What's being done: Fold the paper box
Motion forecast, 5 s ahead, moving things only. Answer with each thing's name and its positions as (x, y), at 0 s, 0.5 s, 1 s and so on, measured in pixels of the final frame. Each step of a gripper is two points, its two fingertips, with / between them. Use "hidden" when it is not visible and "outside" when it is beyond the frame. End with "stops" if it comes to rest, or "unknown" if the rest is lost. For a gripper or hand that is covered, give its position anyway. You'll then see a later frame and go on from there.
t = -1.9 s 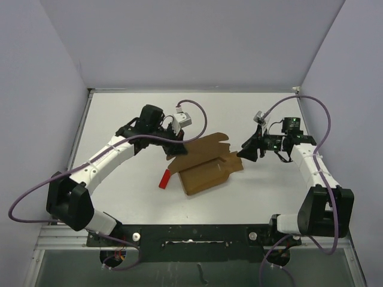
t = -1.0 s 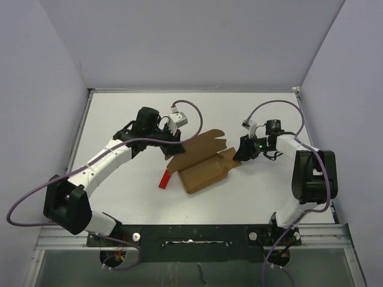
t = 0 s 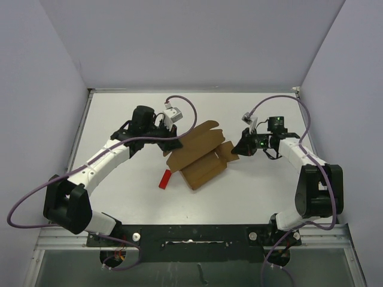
robot's right gripper: (231, 151)/(232, 151) (227, 157)/(227, 156) (227, 157)/(229, 154) (234, 151)/(236, 148) (248, 146)/(248, 146) (242, 153)/(242, 153) (233, 154)/(233, 154) (230, 156)/(230, 155) (227, 158)/(228, 157) (225, 159)/(226, 157) (223, 159)/(226, 156)

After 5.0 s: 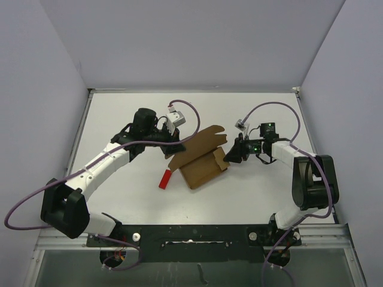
robot's right gripper: (223, 159)/(226, 156) (221, 159)/(224, 155) (219, 157)/(222, 153) (219, 157)/(223, 153) (218, 157)/(221, 153) (218, 157)/(220, 154) (219, 156)/(222, 153) (221, 157)/(223, 155) (221, 158)/(225, 154) (221, 160)/(226, 154) (231, 152)/(237, 141)

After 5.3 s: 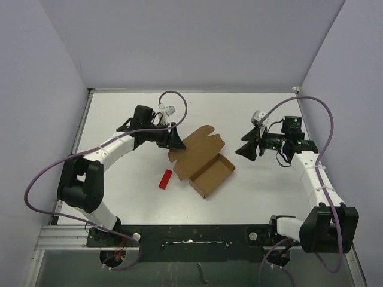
brown cardboard box: (202, 161) (200, 162) (197, 160) (194, 158) (192, 157) (195, 159) (198, 161) stops
small red block: (165, 179) (165, 179) (165, 179) (165, 179) (165, 179) (165, 179) (165, 179) (165, 179) (166, 180) (165, 183) (172, 182)
robot's left gripper: (180, 147)/(186, 148) (157, 146)/(168, 148) (159, 176)/(168, 174) (156, 173)/(167, 171) (156, 169)/(165, 165) (154, 176)/(163, 173) (155, 178)/(168, 178) (159, 179)/(172, 180) (162, 182)/(171, 183) (162, 183)/(168, 184) (168, 184)/(173, 185)
robot's right gripper: (236, 151)/(241, 139) (227, 165)/(227, 151) (223, 174)/(222, 164) (222, 167)/(222, 159) (198, 142)/(198, 140) (206, 160)/(207, 159) (212, 170)/(212, 169) (211, 172)/(211, 171) (212, 175)/(212, 174) stops

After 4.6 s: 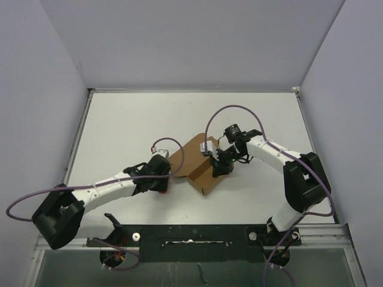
small red block: (165, 184) (176, 179) (199, 166) (205, 169) (207, 170) (209, 172) stops
robot's left gripper: (161, 186)/(166, 186) (171, 183)/(177, 184) (197, 167)/(201, 167) (202, 171)/(207, 171) (204, 171)/(209, 171) (202, 170)/(209, 170) (186, 171)/(195, 172) (166, 173)/(179, 169) (169, 173)/(179, 168) (168, 175)/(179, 169) (164, 171)/(176, 166)
robot's right gripper: (213, 176)/(213, 175) (213, 179)/(213, 177) (214, 178)/(213, 177) (215, 180)/(214, 179) (215, 180)/(214, 178) (215, 180)/(214, 178) (215, 180)/(214, 178) (216, 179)/(215, 177) (216, 177)/(216, 175) (220, 171)/(220, 169) (228, 164)/(228, 161)

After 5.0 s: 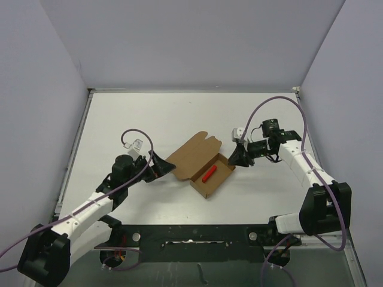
robot's left gripper: (163, 171)/(175, 166) (161, 170)/(172, 166) (160, 173)/(171, 170) (160, 174)/(170, 171) (165, 179)/(174, 175) (169, 176)/(176, 172) (173, 174)/(180, 170) (171, 173)/(181, 169) (170, 170)/(180, 165) stops
robot's right gripper: (228, 164)/(228, 160) (228, 163)/(229, 160) (238, 155)/(238, 152) (231, 159)/(232, 155) (225, 163)/(226, 160) (224, 163)/(225, 160) (224, 163)/(225, 160) (224, 161)/(225, 157) (224, 149)/(224, 145) (226, 149)/(227, 145) (227, 149)/(227, 146)

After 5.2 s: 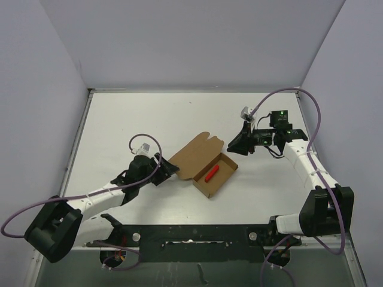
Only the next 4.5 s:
brown cardboard box: (203, 164) (205, 164) (208, 165) (209, 166) (208, 166) (208, 166) (205, 159) (202, 147) stops
small red block: (212, 173) (212, 173) (212, 179) (208, 181) (206, 181) (206, 180) (204, 173) (204, 162) (210, 164) (212, 164)
robot's left gripper: (171, 174)/(178, 168) (178, 170)/(179, 169) (181, 163)/(182, 163) (182, 156)/(183, 156) (182, 156)/(183, 157) (182, 156)/(183, 157) (180, 152)/(181, 152) (180, 137)/(181, 137) (181, 137)/(182, 137) (178, 146)/(184, 147)
robot's right gripper: (227, 149)/(228, 145) (228, 148)/(229, 145) (233, 150)/(237, 140) (234, 151)/(239, 143) (236, 153)/(238, 149) (234, 156)/(234, 155) (231, 149)/(232, 149) (225, 134)/(226, 133) stops

